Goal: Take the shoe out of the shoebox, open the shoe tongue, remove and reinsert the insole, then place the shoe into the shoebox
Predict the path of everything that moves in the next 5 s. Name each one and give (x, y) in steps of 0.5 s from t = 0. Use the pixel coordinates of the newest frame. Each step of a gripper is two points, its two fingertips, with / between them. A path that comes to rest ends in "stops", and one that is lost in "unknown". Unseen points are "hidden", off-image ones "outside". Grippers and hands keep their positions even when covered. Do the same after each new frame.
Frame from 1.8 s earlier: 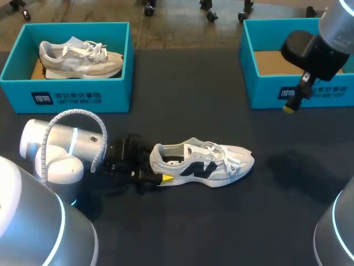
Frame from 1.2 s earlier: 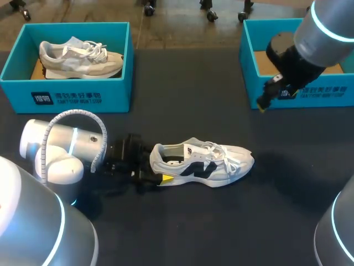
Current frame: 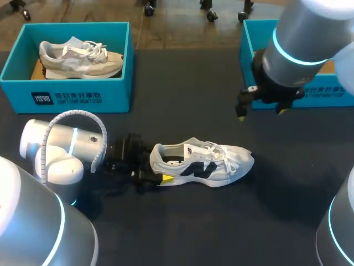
robot's right gripper: (244, 118)/(276, 112) (217, 124)/(250, 124) (200, 153)/(231, 155) (192, 153)/(223, 155) (189, 151)/(220, 153) (181, 150)/(212, 150) (178, 153)/(209, 152) (181, 157)/(210, 152) (187, 158)/(214, 151) (202, 153)/(218, 146) (212, 148)/(213, 148)

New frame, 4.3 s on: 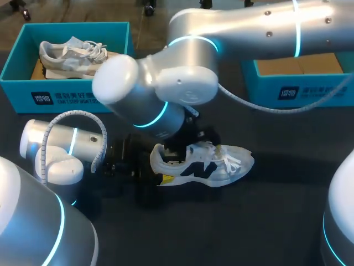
robot's right gripper: (194, 157)/(218, 148) (208, 150)/(213, 148) (222, 146)/(222, 146) (234, 147)/(246, 144) (240, 157)/(267, 149) (242, 158)/(270, 152) (237, 141)/(266, 135) (209, 122)/(238, 111) (189, 125)/(199, 116) (187, 128)/(187, 128) (186, 131)/(186, 131)

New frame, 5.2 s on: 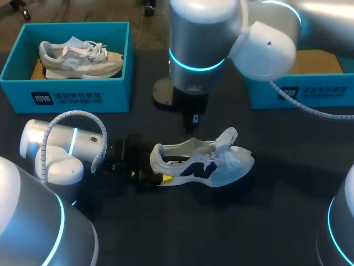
robot's right gripper: (188, 129)/(188, 129) (190, 132)/(190, 132) (188, 149)/(188, 149) (189, 152)/(189, 152) (183, 153)/(183, 153) (187, 161)/(187, 161) (190, 161)/(190, 160) (191, 164)/(191, 157) (190, 165)/(190, 163) (191, 167)/(191, 167) (192, 163)/(192, 163)

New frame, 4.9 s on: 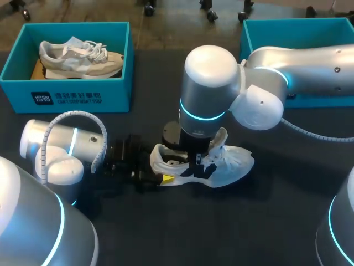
black insole with white logo: (203, 165) (203, 160) (203, 156) (197, 153) (191, 151) (187, 150) (184, 150) stops
robot's right gripper: (191, 164)/(191, 164) (197, 156)/(197, 156) (198, 148)/(198, 148) (195, 141)/(195, 141) (180, 139)/(180, 138) (174, 142)/(174, 135) (185, 141)/(183, 123) (185, 146)/(185, 131) (177, 140)/(180, 129) (171, 146)/(175, 135) (168, 150)/(172, 138)

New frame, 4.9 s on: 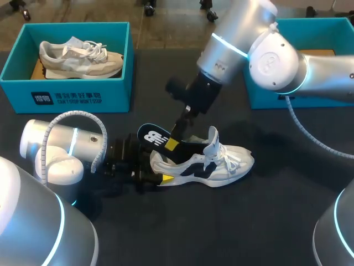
black insole with white logo: (184, 150) (184, 150) (184, 150) (181, 148) (177, 128) (175, 111) (176, 99) (178, 89) (186, 84) (203, 78) (211, 66)
robot's right gripper: (169, 149)/(173, 138) (166, 153)/(170, 143) (167, 150)/(167, 147) (166, 148)/(166, 148) (159, 127)/(160, 126) (162, 92)/(162, 91) (161, 80)/(161, 79) (163, 77)/(163, 77) (174, 68)/(174, 67) (192, 62)/(192, 62) (200, 49)/(200, 49)

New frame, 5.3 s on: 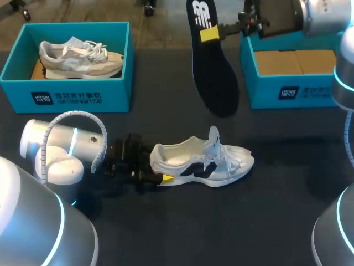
black insole with white logo: (212, 58) (216, 64) (220, 70) (227, 70) (235, 69) (239, 79) (242, 91) (237, 99) (234, 102) stops
robot's left gripper: (172, 157)/(173, 178) (172, 157)/(173, 178) (172, 157)/(173, 178) (172, 157)/(173, 178) (172, 157)/(173, 178) (172, 157)/(173, 178) (172, 157)/(173, 178) (172, 157)/(173, 178) (171, 157)/(172, 178) (165, 157)/(166, 180) (158, 156)/(158, 179)
robot's right gripper: (201, 38)/(201, 38) (199, 33)/(200, 33) (204, 46)/(204, 46) (216, 49)/(216, 49) (220, 48)/(221, 48) (244, 43)/(244, 43) (240, 57)/(240, 58) (227, 70)/(227, 70) stops

